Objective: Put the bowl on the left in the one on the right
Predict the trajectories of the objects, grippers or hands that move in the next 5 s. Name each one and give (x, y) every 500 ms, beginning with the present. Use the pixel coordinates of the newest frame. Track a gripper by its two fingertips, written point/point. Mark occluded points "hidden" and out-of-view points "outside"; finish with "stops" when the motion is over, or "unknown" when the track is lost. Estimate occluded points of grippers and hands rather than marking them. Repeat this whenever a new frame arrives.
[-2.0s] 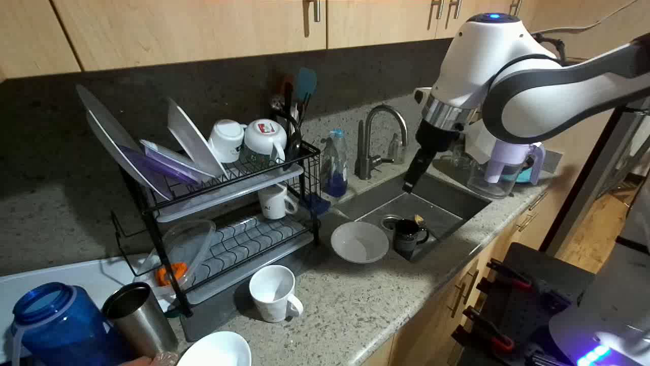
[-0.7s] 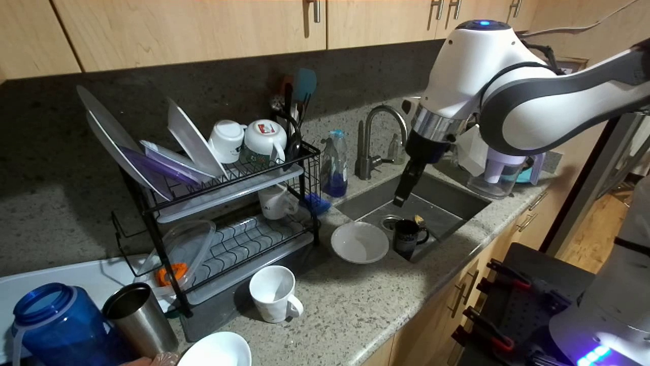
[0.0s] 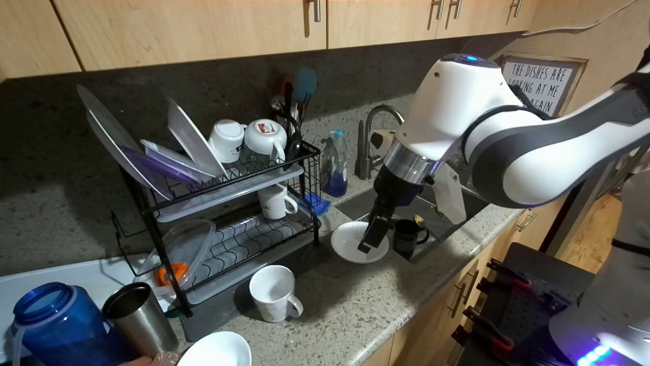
gripper: (370, 220)/(363, 247) (360, 240)/(354, 272) (360, 241)/(354, 273) (342, 259)/(334, 293) (299, 303)/(287, 347) (259, 319)/(236, 361) (244, 322)/(215, 362) (241, 323)/(211, 360) (244, 324)/(213, 360) (249, 324)/(219, 358) (241, 338)/(226, 354)

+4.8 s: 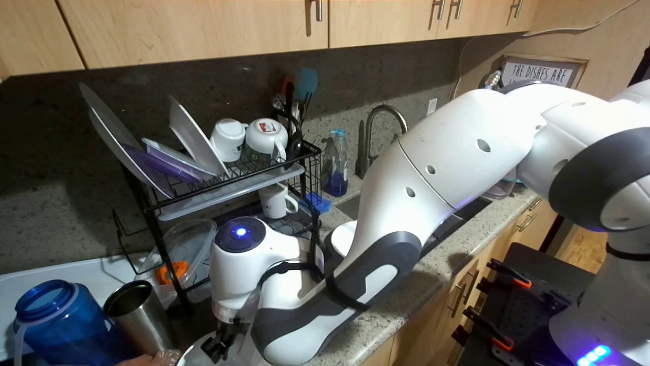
white bowl with dark flower pattern: (213, 364) (209, 364) (207, 363) (204, 361) (200, 361) (200, 354) (204, 342) (216, 319) (239, 289) (261, 262) (283, 245)
gripper: (245, 330)/(223, 355) (234, 345)/(229, 350) (231, 343)/(227, 347) (231, 340)/(227, 344) (226, 342)/(222, 345) (228, 335)/(224, 339) (233, 319)/(229, 322) (244, 293)/(240, 296) (263, 268)/(260, 270) (284, 250)/(281, 251) (306, 238)/(303, 239)

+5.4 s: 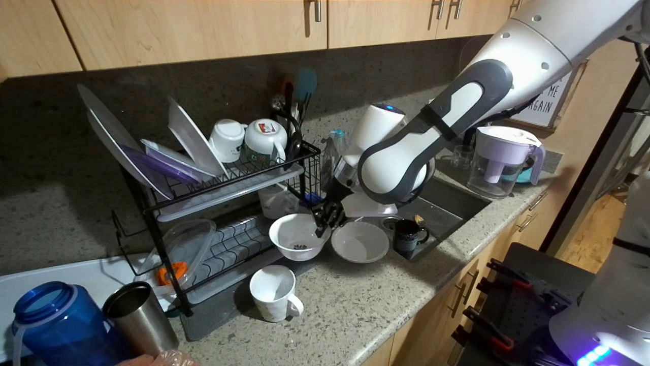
white bowl with dark flower pattern: (299, 237) (312, 236) (326, 235) (339, 234) (343, 232) (348, 230) (355, 232) (355, 237) stops
gripper: (322, 234)/(318, 235) (339, 231)/(336, 231) (352, 233)/(349, 232) (361, 234)/(358, 234) (366, 234)/(363, 234) (369, 229)/(366, 229) (377, 232)/(374, 232) (376, 237)/(373, 237) stops

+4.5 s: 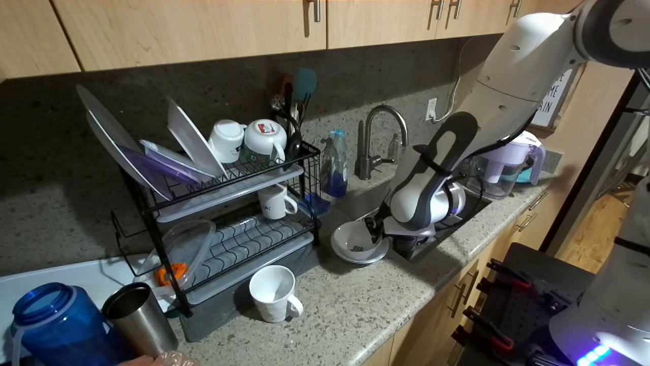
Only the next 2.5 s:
gripper: (377, 241)/(375, 241) (379, 238)/(371, 238) (386, 233)/(366, 232) (388, 232)/(364, 232) (380, 235)/(356, 237) (378, 237)/(354, 240)

